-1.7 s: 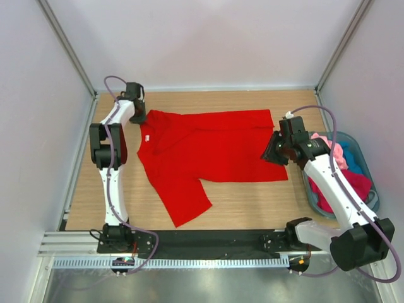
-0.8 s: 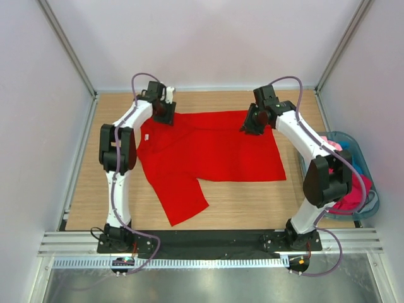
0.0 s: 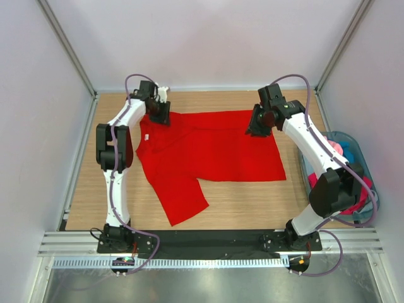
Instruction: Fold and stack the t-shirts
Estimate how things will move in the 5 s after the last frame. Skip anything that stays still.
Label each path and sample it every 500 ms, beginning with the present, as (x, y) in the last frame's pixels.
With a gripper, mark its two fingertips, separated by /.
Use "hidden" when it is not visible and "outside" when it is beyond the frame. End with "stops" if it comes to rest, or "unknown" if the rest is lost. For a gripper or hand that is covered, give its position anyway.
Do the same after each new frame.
robot's left gripper: (165, 124)/(170, 125) (167, 129)/(168, 129) (172, 131)/(172, 131) (182, 146)/(184, 147) (165, 136)/(168, 135) (156, 149)/(160, 148) (155, 156)/(160, 154) (158, 154)/(158, 154) (157, 152)/(157, 152) (156, 145)/(156, 145) (160, 159)/(160, 159)
robot's right gripper: (246, 133)/(251, 135) (247, 133)/(252, 135) (250, 127)/(255, 129) (251, 135)/(256, 137) (221, 132)/(226, 133) (190, 146)/(195, 147) (188, 149)/(193, 150) (190, 151)/(190, 151) (189, 152)/(189, 152) (191, 147)/(191, 147) (197, 153)/(197, 153)

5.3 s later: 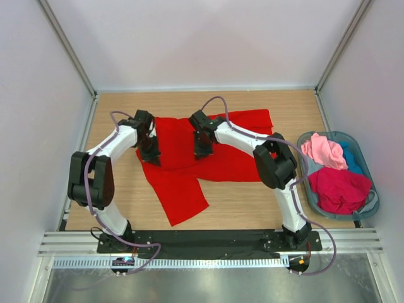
robot's left gripper: (160, 165)/(160, 165) (147, 137)/(155, 135) (139, 124)/(147, 121) (138, 116)/(138, 116) (139, 116)/(143, 114) (143, 121)/(146, 120) (139, 118)/(139, 118) (140, 110)/(146, 108) (147, 111)/(152, 109) (150, 117)/(150, 117) (145, 120)/(145, 120)
robot's right gripper: (198, 158)/(198, 158) (220, 137)/(225, 139) (254, 114)/(259, 117) (264, 115)/(268, 118) (264, 115)/(269, 118) (264, 115)/(268, 117) (265, 115)/(267, 116) (261, 112)/(265, 114) stops

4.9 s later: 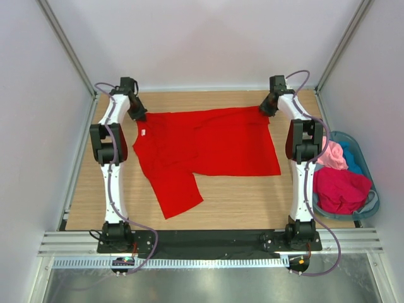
robot's left gripper: (145, 121)/(145, 121) (144, 119)/(144, 119) (141, 115)/(147, 113) (154, 154)/(159, 153) (150, 149)/(155, 148) (160, 157)/(165, 156) (159, 150)/(163, 149) (173, 175)/(178, 176) (186, 201)/(192, 206) (185, 201)/(185, 201) (181, 195)/(181, 195)
robot's right gripper: (261, 112)/(264, 114) (258, 112)/(262, 115) (256, 119)/(260, 121) (259, 132)/(263, 134) (261, 138)/(265, 140) (259, 138)/(263, 140) (262, 133)/(266, 135) (264, 138)/(270, 140) (268, 148)/(274, 150) (269, 154)/(276, 157) (272, 173)/(280, 178)

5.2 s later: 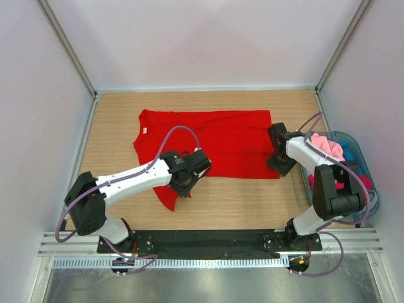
red t-shirt: (201, 150) (201, 149) (202, 148) (204, 143) (206, 138) (207, 134) stops
robot's left gripper: (180, 193)/(180, 193) (177, 190)/(177, 190) (176, 185)/(176, 185) (164, 166)/(164, 166) (163, 139)/(163, 139) (166, 121)/(166, 121) (164, 115)/(164, 115) (166, 113)/(166, 113) (157, 115)/(162, 116) (142, 138)/(150, 137) (148, 158)/(157, 156)
robot's right gripper: (273, 170)/(281, 176) (275, 175)/(281, 180) (280, 176)/(280, 176) (280, 164)/(280, 164) (276, 141)/(276, 141) (278, 134)/(278, 134) (277, 131)/(277, 131) (275, 127)/(277, 127) (273, 132)/(278, 135) (273, 144)/(280, 146) (273, 142)/(280, 145)

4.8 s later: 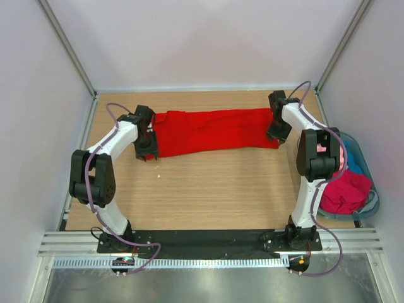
red t-shirt: (208, 131) (208, 131) (208, 131) (207, 132) (208, 132) (207, 136) (205, 140) stops
robot's left gripper: (147, 160)/(156, 158) (152, 157)/(153, 157) (144, 159)/(144, 159) (145, 155)/(152, 153) (150, 160)/(150, 160) (140, 159)/(140, 159) (135, 165)/(139, 165) (140, 137)/(148, 135) (158, 127)/(163, 126) (162, 129)/(164, 128) (151, 116)/(154, 116)
robot's right gripper: (273, 142)/(280, 145) (273, 143)/(280, 145) (277, 145)/(277, 145) (277, 147)/(277, 147) (277, 147)/(277, 147) (279, 150)/(279, 150) (275, 163)/(277, 163) (271, 148)/(275, 150) (266, 144)/(271, 145) (266, 135)/(271, 137) (267, 136)/(272, 138)

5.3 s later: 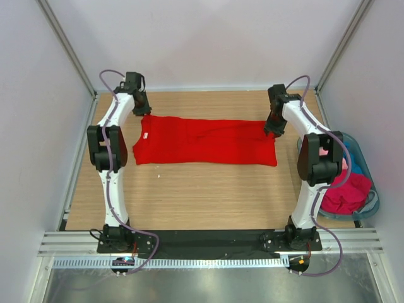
red t-shirt: (205, 141) (205, 141) (205, 141) (205, 141) (205, 141) (205, 138) (204, 137) (204, 137) (201, 136) (195, 133) (194, 131)
robot's left gripper: (147, 115)/(150, 114) (152, 137)/(156, 136) (139, 148)/(144, 147) (149, 124)/(154, 122) (157, 130)/(161, 128) (157, 124)/(161, 123) (157, 122)/(162, 120) (145, 128)/(152, 126) (143, 149)/(149, 146) (133, 122)/(139, 120) (127, 121)/(135, 118)
robot's right gripper: (268, 136)/(273, 138) (265, 145)/(272, 147) (269, 163)/(276, 165) (269, 134)/(275, 136) (273, 139)/(279, 140) (277, 139)/(277, 139) (277, 138)/(277, 138) (271, 131)/(282, 134) (257, 132)/(272, 136) (243, 149)/(258, 151) (230, 151)/(244, 148)

